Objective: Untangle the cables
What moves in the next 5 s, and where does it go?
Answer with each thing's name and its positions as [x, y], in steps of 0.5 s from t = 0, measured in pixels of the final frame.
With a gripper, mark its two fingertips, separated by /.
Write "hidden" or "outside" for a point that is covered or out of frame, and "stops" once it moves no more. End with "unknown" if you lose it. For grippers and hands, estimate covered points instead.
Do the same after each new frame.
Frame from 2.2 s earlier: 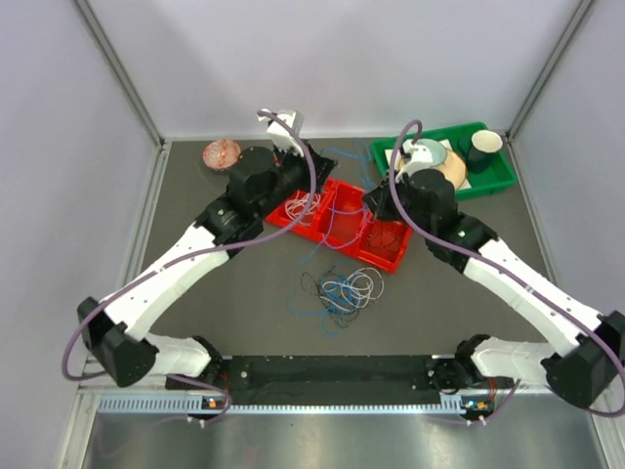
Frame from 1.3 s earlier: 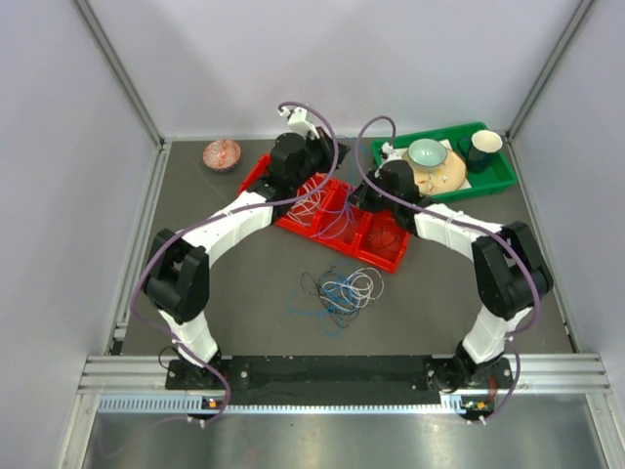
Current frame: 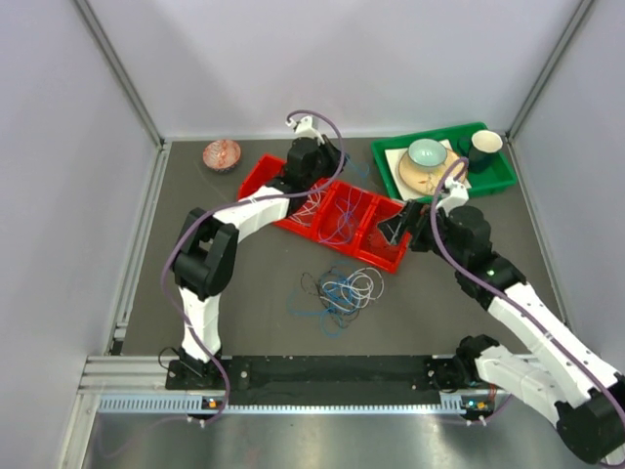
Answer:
purplish-blue cable: [345, 207] [344, 213] [342, 218] [343, 220] [344, 221] stops
robot's left gripper: [346, 155]/[346, 155] [342, 171]/[342, 171] [339, 198]/[347, 197] [334, 188]/[358, 186] [312, 228]/[336, 234] [309, 239]/[326, 249] [312, 238]/[324, 246] [314, 235]/[321, 240] [325, 231]/[325, 231] [344, 204]/[344, 204] [344, 206]/[352, 210]
robot's right gripper: [380, 223]/[408, 226] [396, 236]/[425, 240] [399, 240]/[428, 244] [398, 243]/[427, 248] [395, 247]/[424, 252] stops

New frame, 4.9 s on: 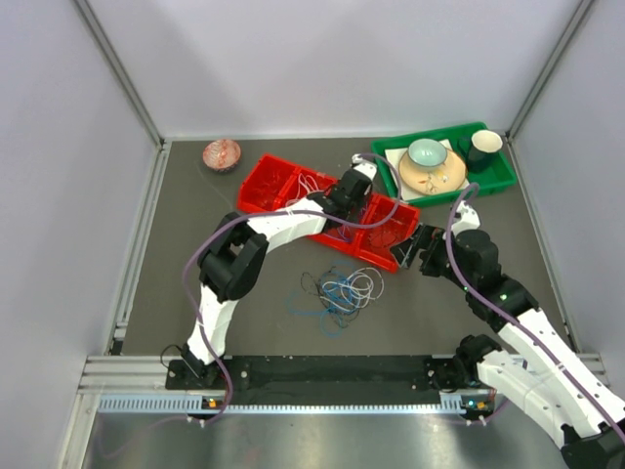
white cable: [355, 288] [355, 288] [355, 288] [355, 288] [354, 286] [348, 274] [320, 269] [308, 269] stops
bright blue cable: [328, 301] [328, 301] [328, 301] [328, 301] [329, 300] [332, 292] [312, 291] [297, 295] stops
thin black cable: [340, 296] [340, 296] [340, 296] [341, 295] [347, 291] [363, 278] [410, 250] [412, 272] [402, 279] stops
coiled black cable: [326, 291] [326, 291] [326, 291] [326, 291] [326, 291] [326, 292] [305, 291] [291, 297] [291, 300] [292, 301] hidden
robot's left gripper: [346, 208]/[349, 210] [331, 184]/[357, 195] [309, 185]/[344, 192] [305, 225]/[337, 231] [334, 280]/[360, 292] [330, 275]/[330, 275] [290, 274]/[290, 274] [264, 281]/[275, 280] [264, 266]/[285, 267] [300, 291]/[325, 306] [313, 301]/[331, 327]
robot's right gripper: [392, 248]/[420, 253] [388, 255]/[415, 260] [377, 290]/[394, 293] [378, 283]/[379, 283] [380, 265]/[381, 265] [412, 242]/[412, 242] [479, 209]/[479, 209] [496, 213]/[497, 213] [482, 218]/[482, 218] [457, 231]/[458, 231] [455, 232]/[455, 232]

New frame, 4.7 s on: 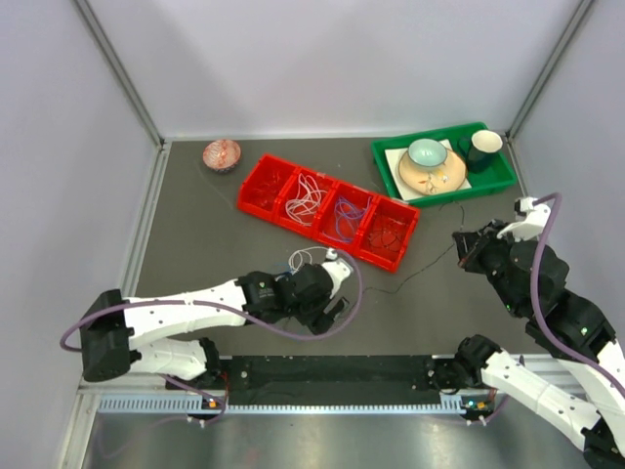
white cable: [308, 269] [308, 269] [309, 269] [322, 285] [336, 288] [332, 298] [330, 318] stops
bright blue cable: [294, 298] [294, 298] [295, 298] [319, 308] [338, 302] [334, 306] [335, 319] stops
thin black cable: [403, 277] [405, 275] [410, 269] [414, 260] [406, 248] [390, 247] [376, 263] [372, 284] [377, 303] stops
coiled black cable: [292, 301] hidden hidden hidden [346, 266] [330, 259] [327, 279] [335, 289] stops
robot's left gripper: [308, 301]/[330, 323] [318, 301]/[334, 328] [320, 304]/[320, 304] [355, 288]/[355, 288] [355, 250]/[355, 250] [327, 211]/[327, 211] [322, 246]/[322, 246] [363, 280]/[363, 280] [356, 274]/[376, 279] [291, 249]/[314, 248] [285, 259]/[307, 257]
robot's right gripper: [456, 232]/[456, 232] [456, 233]/[457, 233] [458, 234]/[458, 234] [461, 233]/[462, 233] [461, 232]/[461, 232] [428, 238]/[428, 238] [408, 244]/[409, 244] [391, 274]/[391, 274] [381, 283]/[403, 289] [365, 299]/[391, 301] [357, 283]/[381, 279]

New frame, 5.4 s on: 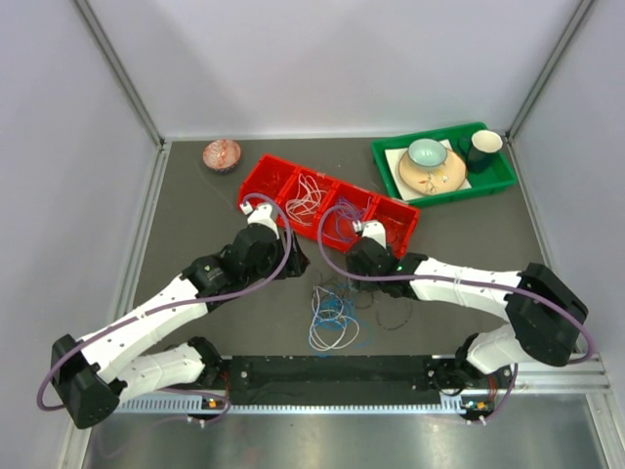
white cable: [332, 320] [332, 320] [332, 320] [332, 320] [332, 320] [336, 315] [338, 314] [338, 314] [320, 290] [257, 248] [225, 258]
bright blue cable: [338, 319] [338, 319] [338, 319] [338, 319] [338, 319] [338, 319] [338, 319] [338, 319] [330, 316] [313, 310] [309, 309]
thin black cable: [378, 306] [378, 306] [378, 306] [375, 303] [368, 293] [375, 273] [381, 271] [382, 272] [394, 271] [419, 272] [416, 242]
coiled black cable: [335, 290] [335, 290] [335, 290] [335, 290] [335, 289] [336, 288] [337, 287] [337, 287] [331, 286] [314, 286] [306, 289]
robot's left gripper: [286, 264]/[308, 261] [285, 273]/[308, 271] [285, 291]/[307, 288] [288, 292]/[310, 288] [286, 296]/[308, 293] [299, 305]/[320, 304] [315, 295]/[331, 301] [343, 289]/[361, 302] [344, 277]/[344, 277] [192, 209]/[192, 209] [213, 218]/[213, 218]
robot's right gripper: [354, 281]/[376, 275] [343, 284]/[363, 280] [340, 288]/[354, 286] [337, 282]/[349, 280] [340, 270]/[340, 270] [354, 246]/[354, 246] [367, 244]/[367, 244] [367, 245]/[367, 245] [374, 243]/[374, 243] [416, 249]/[416, 249] [411, 230]/[412, 230]

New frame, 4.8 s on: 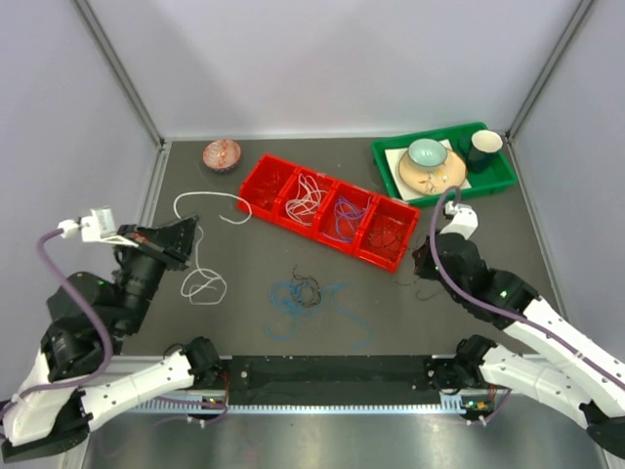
white cable: [207, 248] [245, 269] [242, 268] [241, 268] [242, 268] [244, 269] [247, 270] stops
thin black cable: [420, 278] [407, 197] [393, 200] [386, 221] [387, 232] [389, 233] stops
robot's left gripper: [199, 213]/[199, 213] [228, 228]/[228, 228] [222, 229]/[222, 229] [225, 229]/[225, 229] [226, 231]/[226, 231] [229, 231]/[229, 231] [233, 233]/[233, 233] stops
robot's right gripper: [416, 252]/[416, 252] [391, 187]/[392, 187] [382, 192]/[382, 192] [387, 204]/[387, 204] [393, 224]/[393, 224] [387, 216]/[402, 217] [398, 202]/[413, 204] [398, 198]/[412, 199] [395, 196]/[409, 195] [402, 196]/[402, 196] [409, 195]/[410, 195]

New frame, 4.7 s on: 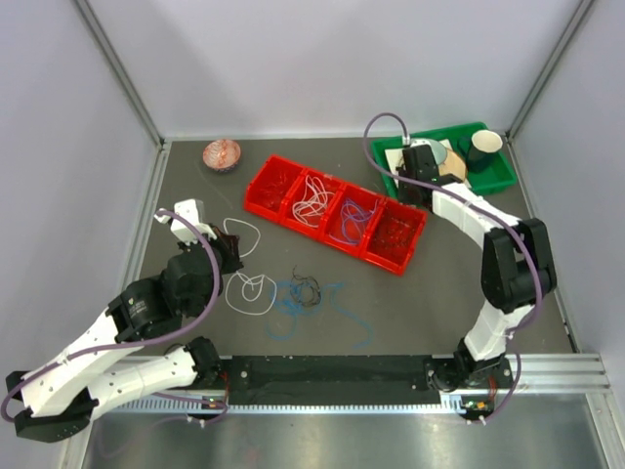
white cable: [250, 272] [250, 272] [250, 273] [251, 279] [254, 289] [254, 297] [256, 297] [258, 273] [261, 226] [294, 194] [311, 194]
robot's left gripper: [237, 236]/[237, 236] [238, 236]/[238, 236] [239, 238]/[239, 238] [253, 246]/[253, 246] [238, 270]/[238, 270] [216, 296]/[242, 279] [221, 296]/[240, 283] [234, 278]/[234, 278] [224, 199]/[224, 199] [265, 175]/[265, 175] [296, 158]/[296, 158]
robot's right gripper: [406, 197]/[406, 197] [407, 206]/[407, 206] [397, 228]/[399, 228] [386, 210]/[420, 209] [352, 247]/[385, 240] [349, 261]/[382, 254] [346, 266]/[379, 259] [347, 263]/[379, 256] [354, 253]/[388, 248] [363, 251]/[398, 247] [369, 255]/[404, 252]

